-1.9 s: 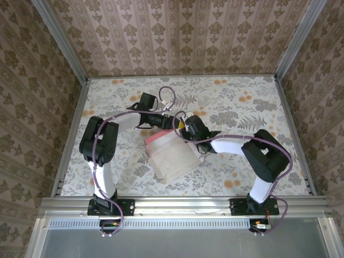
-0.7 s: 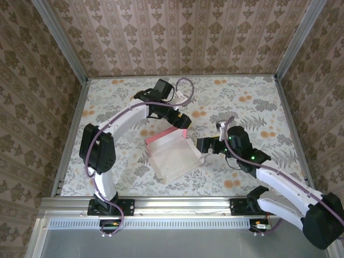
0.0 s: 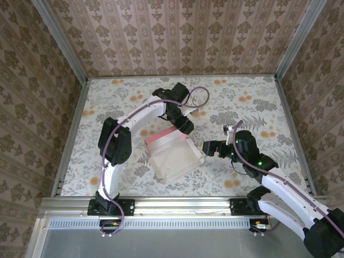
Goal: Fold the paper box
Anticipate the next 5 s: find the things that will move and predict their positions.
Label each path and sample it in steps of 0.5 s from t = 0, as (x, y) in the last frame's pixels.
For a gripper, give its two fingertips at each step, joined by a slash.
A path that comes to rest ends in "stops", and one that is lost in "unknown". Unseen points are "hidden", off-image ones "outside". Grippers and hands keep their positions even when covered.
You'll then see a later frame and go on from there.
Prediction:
pink paper box: (174, 154) (174, 154) (177, 155) (180, 155) (179, 148) (180, 145) (182, 146) (185, 148) stops
robot's left gripper: (181, 125)/(189, 132) (183, 127)/(188, 131) (184, 128)/(187, 131) (180, 126)/(184, 128) (165, 124)/(169, 123) (163, 126)/(167, 124) (155, 122)/(161, 121) (166, 121)/(172, 126) (171, 119)/(174, 125) (176, 121)/(179, 126) (176, 125)/(177, 128)
robot's right gripper: (203, 143)/(218, 143) (203, 143)/(218, 143) (204, 143)/(219, 143) (207, 143)/(222, 145) (201, 146)/(214, 150) (197, 143)/(200, 143) (199, 138)/(199, 138) stops

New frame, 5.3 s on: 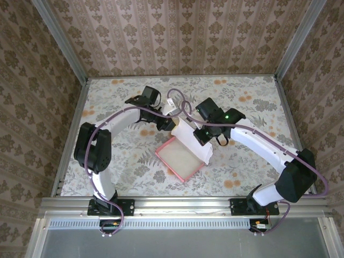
pink paper box: (185, 149) (187, 147) (189, 143) (190, 141) (190, 143) (189, 144) (189, 142) (189, 141) (189, 139) (190, 139) (192, 138)
robot's left gripper: (175, 125)/(176, 127) (176, 125)/(176, 125) (170, 127)/(170, 127) (168, 127)/(168, 127) (168, 127)/(168, 127) (168, 127)/(168, 128) (168, 127)/(168, 127) (168, 127)/(168, 127) (170, 122)/(170, 122) (171, 120)/(171, 120) (172, 124)/(172, 124)
robot's right gripper: (197, 136)/(198, 136) (195, 136)/(199, 133) (202, 140)/(213, 135) (208, 140)/(219, 137) (210, 135)/(221, 132) (210, 132)/(216, 129) (210, 135)/(216, 133) (212, 134)/(213, 134) (212, 132)/(212, 132) (212, 127)/(212, 127) (213, 128)/(213, 128)

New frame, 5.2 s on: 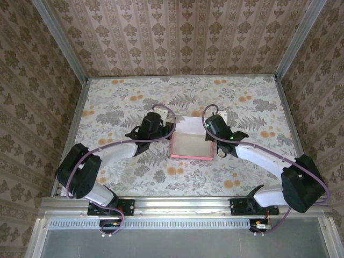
pink paper box: (192, 138) (194, 141) (195, 145) (197, 150) (199, 152) stops
robot's left gripper: (173, 125)/(173, 125) (174, 129)/(174, 129) (176, 137)/(176, 137) (178, 144)/(178, 144) (178, 146)/(179, 146) (176, 148)/(178, 149) (168, 157)/(175, 162) (153, 145)/(161, 146) (167, 152)/(174, 153) (173, 153)/(180, 154) (170, 150)/(178, 152)
robot's right gripper: (213, 129)/(214, 129) (214, 133)/(214, 133) (215, 137)/(216, 137) (213, 143)/(219, 143) (206, 150)/(223, 149) (211, 147)/(224, 148) (204, 152)/(215, 153) (203, 156)/(212, 157) stops

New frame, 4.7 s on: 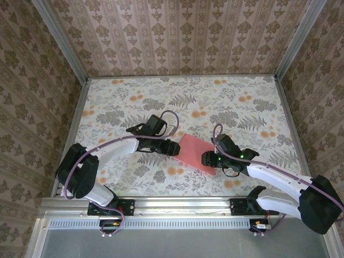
robot's left gripper: (171, 151)/(179, 152) (172, 149)/(180, 151) (176, 151)/(181, 152) (173, 152)/(180, 153) (176, 152)/(181, 153) (178, 153)/(183, 154) (176, 153)/(182, 154) (168, 146)/(181, 149) (167, 146)/(181, 148) (170, 146)/(184, 148) (175, 150)/(188, 151)
robot's right gripper: (203, 159)/(210, 160) (203, 159)/(210, 160) (202, 159)/(210, 159) (202, 159)/(210, 160) (203, 161)/(210, 161) (203, 161)/(210, 161) (202, 159)/(209, 159) (199, 154)/(214, 154) (204, 162)/(220, 165) stops

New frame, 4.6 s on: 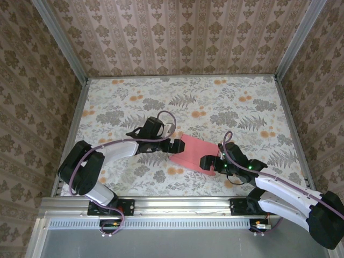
pink paper box: (195, 154) (196, 154) (197, 154) (194, 150) (192, 152) (192, 151) (193, 150) (193, 149) (194, 148) (194, 146) (192, 145)
robot's left gripper: (170, 146)/(184, 148) (175, 150)/(188, 151) (176, 151)/(189, 153) (174, 145)/(188, 146) (171, 141)/(184, 141) (169, 142)/(183, 141) (169, 148)/(184, 146) (171, 149)/(185, 147) (173, 145)/(186, 144) (172, 140)/(185, 139) (171, 140)/(184, 138)
robot's right gripper: (202, 162)/(217, 165) (201, 161)/(217, 165) (201, 160)/(216, 163) (202, 151)/(217, 155) (202, 143)/(216, 148) (201, 147)/(216, 152) (199, 154)/(214, 159) (198, 154)/(212, 158) (199, 152)/(213, 157) (200, 146)/(215, 151) (199, 142)/(214, 148)

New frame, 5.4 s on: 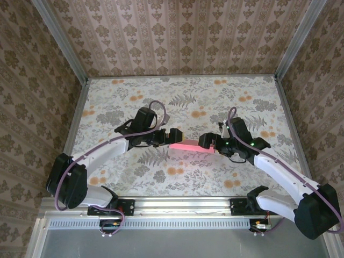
pink paper box: (192, 146) (190, 146) (190, 146) (190, 145) (190, 144) (191, 143) (191, 141) (190, 140) (190, 139) stops
robot's left gripper: (170, 142)/(183, 139) (169, 144)/(182, 139) (168, 144)/(179, 135) (168, 145)/(180, 135) (169, 142)/(180, 132) (169, 140)/(180, 130) (169, 138)/(180, 129) (168, 138)/(179, 128) (168, 136)/(179, 127) stops
robot's right gripper: (199, 143)/(214, 148) (199, 140)/(212, 147) (200, 138)/(212, 146) (199, 137)/(212, 146) (200, 135)/(212, 145) (200, 134)/(212, 144) (200, 133)/(212, 143) (200, 130)/(212, 139) (200, 129)/(212, 139) stops

